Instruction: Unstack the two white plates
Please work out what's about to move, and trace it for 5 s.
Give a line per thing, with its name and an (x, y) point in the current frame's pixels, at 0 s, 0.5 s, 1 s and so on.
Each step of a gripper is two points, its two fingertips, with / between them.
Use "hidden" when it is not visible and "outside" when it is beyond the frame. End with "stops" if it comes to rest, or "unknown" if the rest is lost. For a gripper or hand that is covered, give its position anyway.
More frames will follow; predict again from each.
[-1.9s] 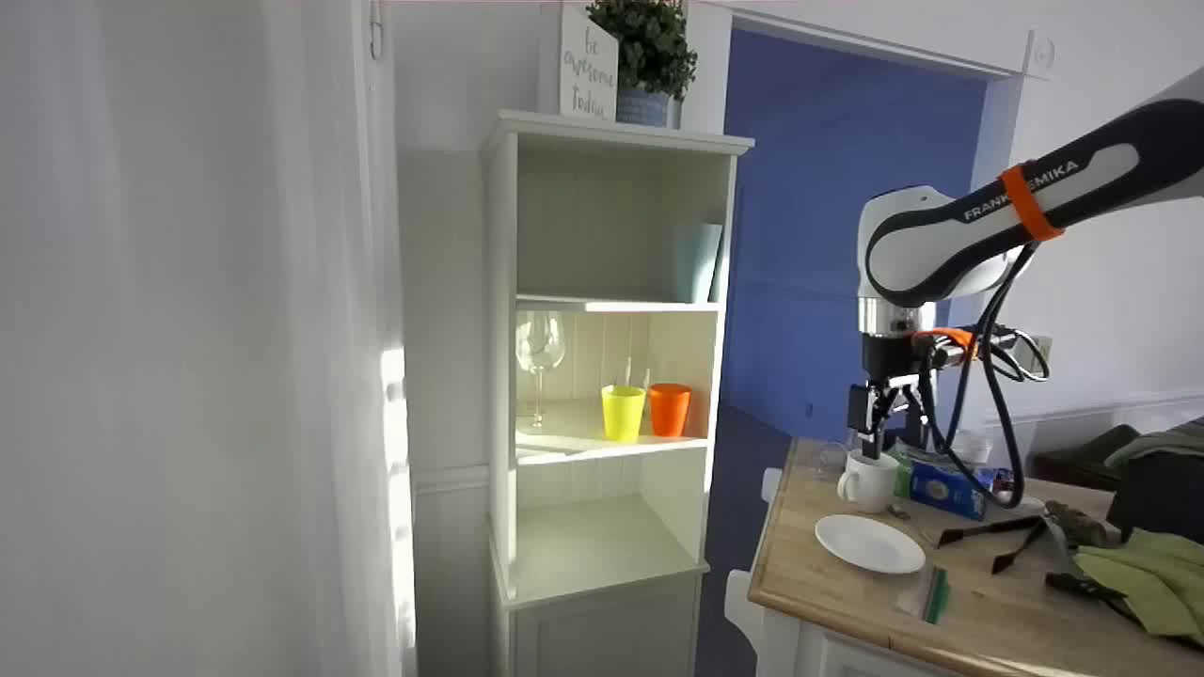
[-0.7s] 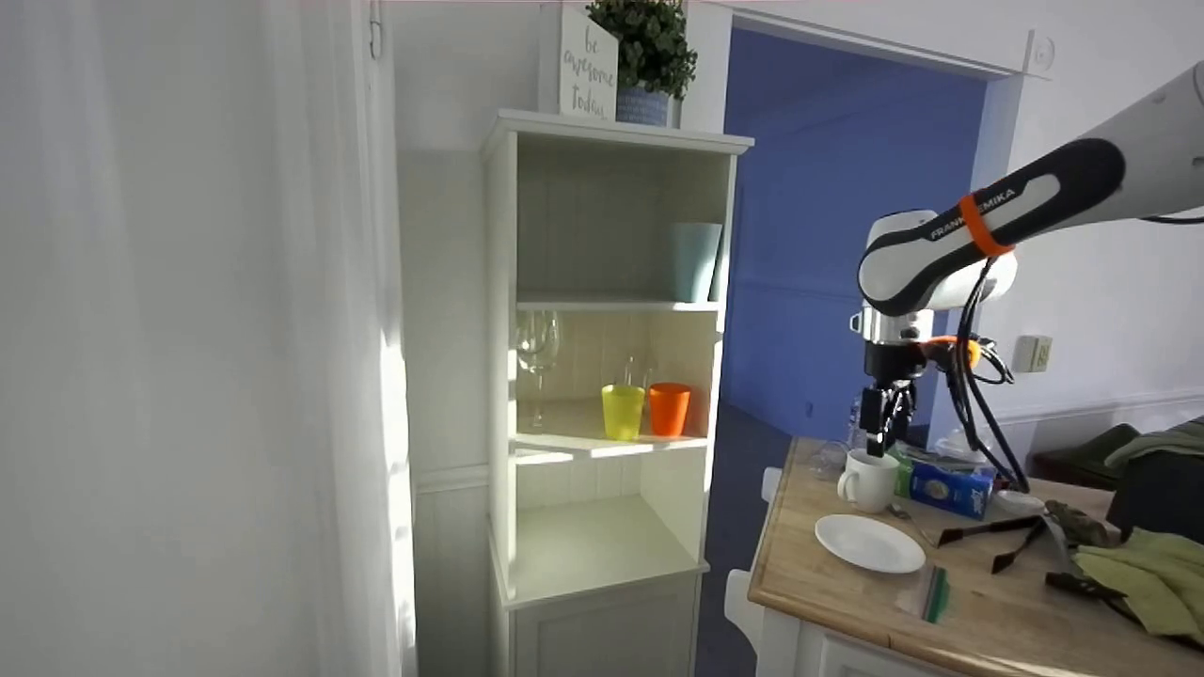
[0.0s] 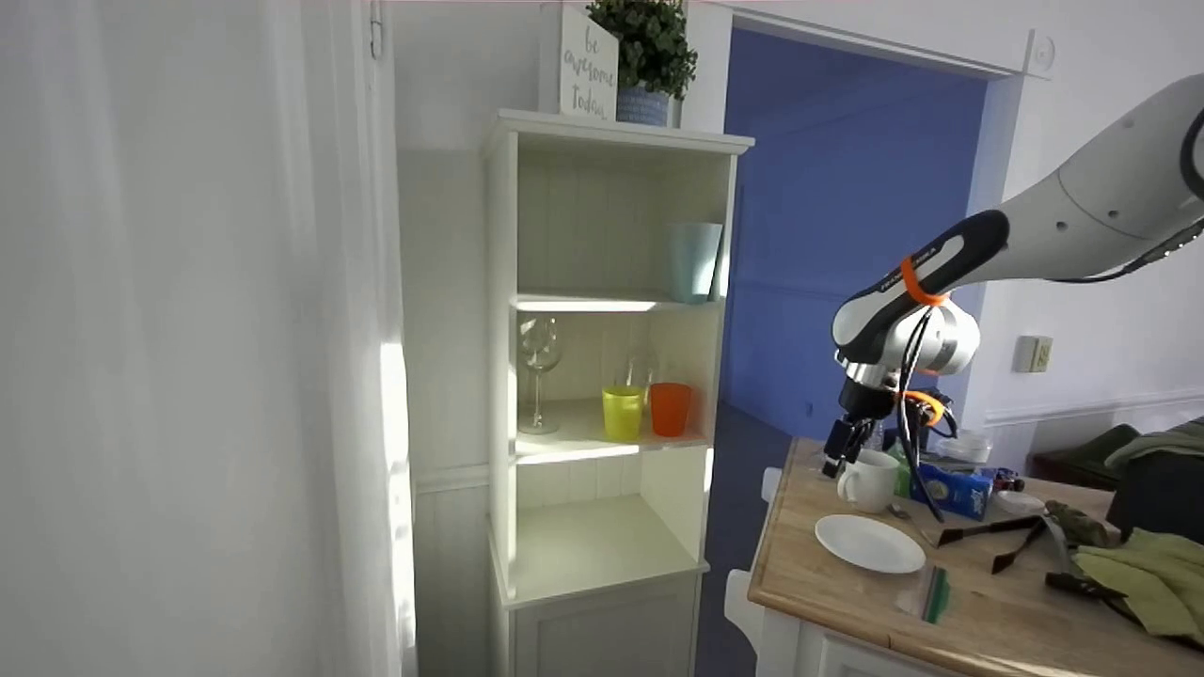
gripper: (849, 462)/(830, 475) (844, 472)/(826, 484) (839, 487)/(824, 500) (825, 504)/(819, 510) (814, 518)/(814, 519) stops

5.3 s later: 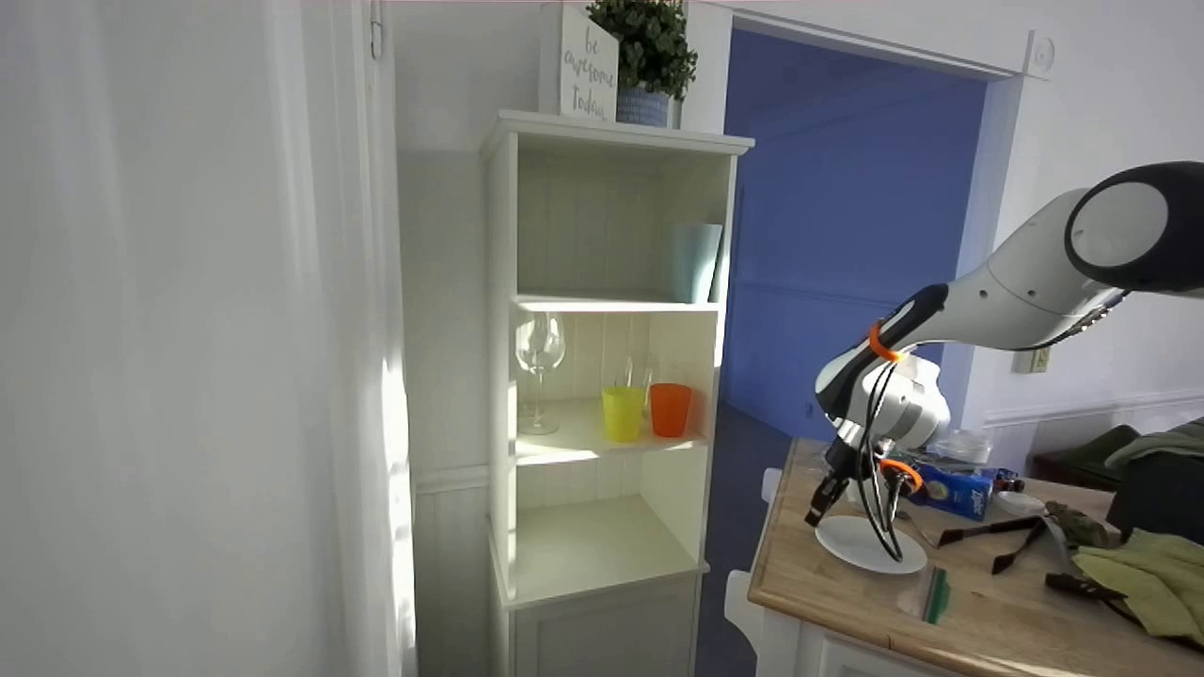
white plate: (873, 543) (877, 544) (881, 545) (889, 547) (904, 549) (918, 551) (927, 553) (943, 558) (963, 572) stops
gripper: (811, 524)/(811, 524) (812, 524)/(812, 524) (818, 525)/(817, 526) (826, 529)/(826, 530) (838, 536)/(838, 536) (851, 543)/(850, 544) (857, 546)/(856, 546) (871, 547)/(870, 548) (875, 545)/(874, 545) (871, 539)/(870, 540) (877, 524)/(870, 526)

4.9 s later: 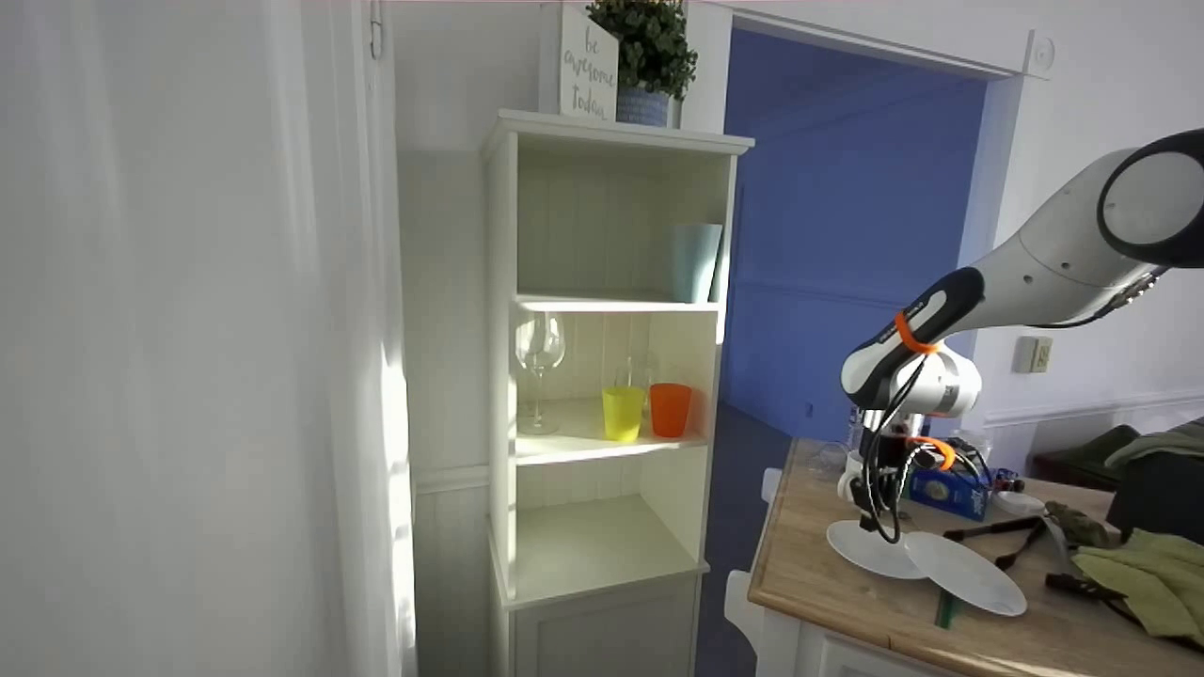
white plate: (965, 572) (965, 572) (965, 572) (965, 572) (965, 572) (965, 572) (965, 572) (968, 572) (980, 574) (988, 576) (1005, 588)
gripper: (870, 528)/(867, 529) (902, 506)/(878, 510) (913, 488)/(860, 491) (950, 503)/(890, 506) (955, 509)/(895, 512) (953, 520)/(894, 525) (942, 529)/(887, 535) (929, 541)/(901, 545) (924, 545)/(917, 546) (933, 541)/(928, 542) (949, 549)/(944, 551)

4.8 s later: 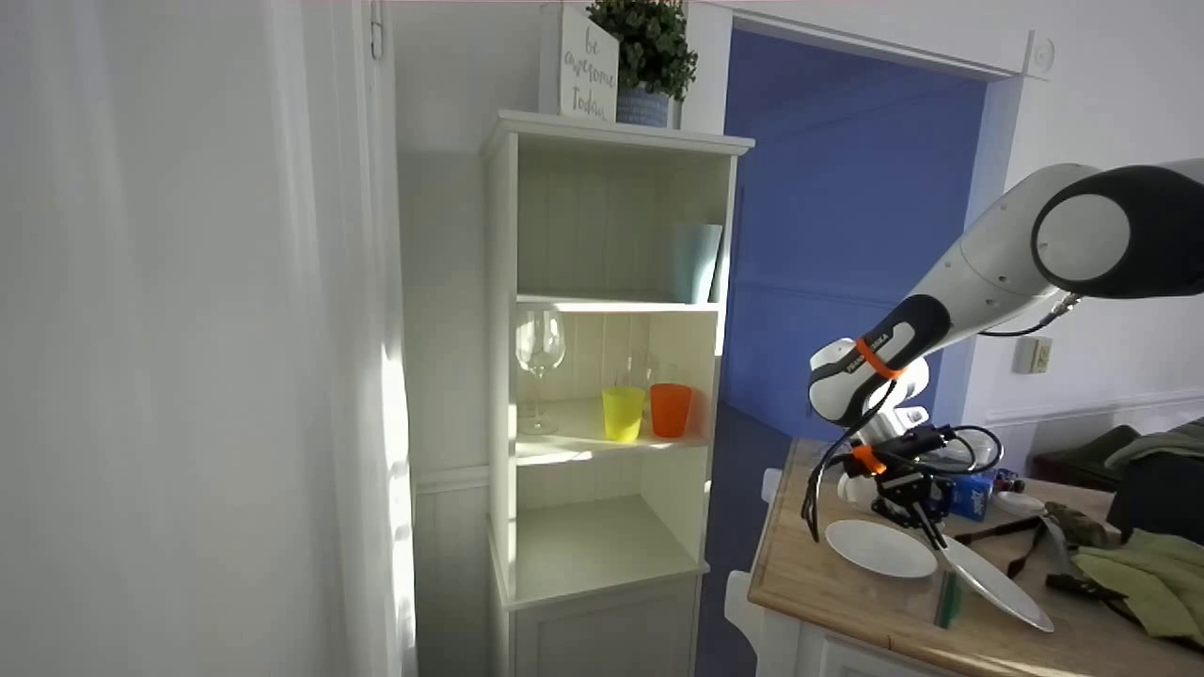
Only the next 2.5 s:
white plate: (995, 583) (1020, 595) (1055, 602) (1061, 617) stops
gripper: (942, 544)/(939, 545) (965, 559)/(961, 561) (996, 571)/(993, 574) (1005, 563)/(986, 581) (987, 542)/(947, 577) (981, 489)/(932, 518)

